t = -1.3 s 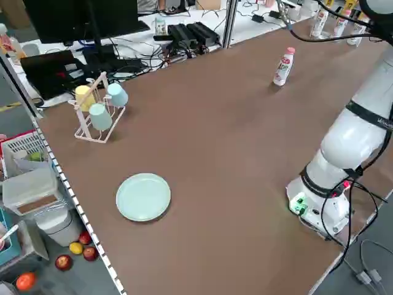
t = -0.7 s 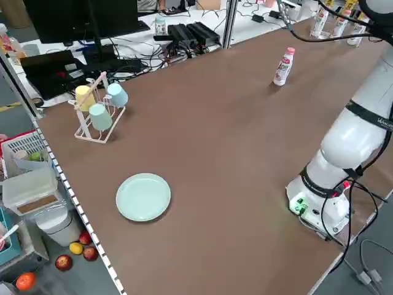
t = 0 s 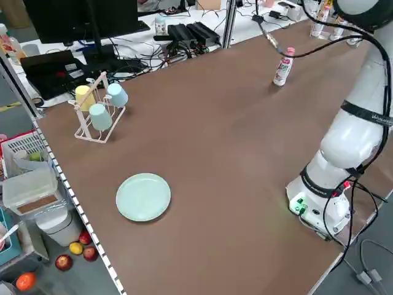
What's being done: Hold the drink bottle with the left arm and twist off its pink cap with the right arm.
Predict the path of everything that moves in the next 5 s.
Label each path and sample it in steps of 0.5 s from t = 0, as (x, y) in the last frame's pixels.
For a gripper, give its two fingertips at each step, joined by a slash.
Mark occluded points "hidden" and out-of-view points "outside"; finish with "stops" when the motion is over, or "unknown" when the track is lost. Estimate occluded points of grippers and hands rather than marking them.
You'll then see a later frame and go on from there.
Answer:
black robot gripper: outside outside outside (194, 47)/(212, 42) (206, 47)/(224, 44) (218, 48)/(236, 46) (228, 52)/(246, 50) (237, 57)/(255, 56) (246, 60)/(264, 60) (254, 62)/(272, 64) (262, 65)/(279, 68)

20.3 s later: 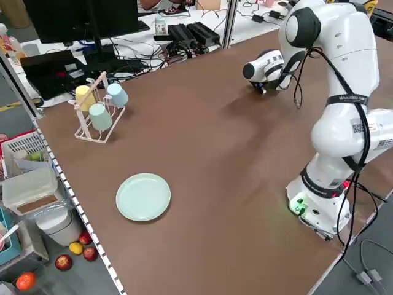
black robot gripper: (277, 69)/(289, 73) (277, 69)/(289, 73) (277, 69)/(289, 73) (276, 69)/(289, 73) (274, 69)/(289, 74) (268, 72)/(284, 77) (262, 75)/(278, 80) (249, 77)/(267, 81) (227, 70)/(247, 79) (214, 54)/(233, 69) (206, 41)/(223, 47)

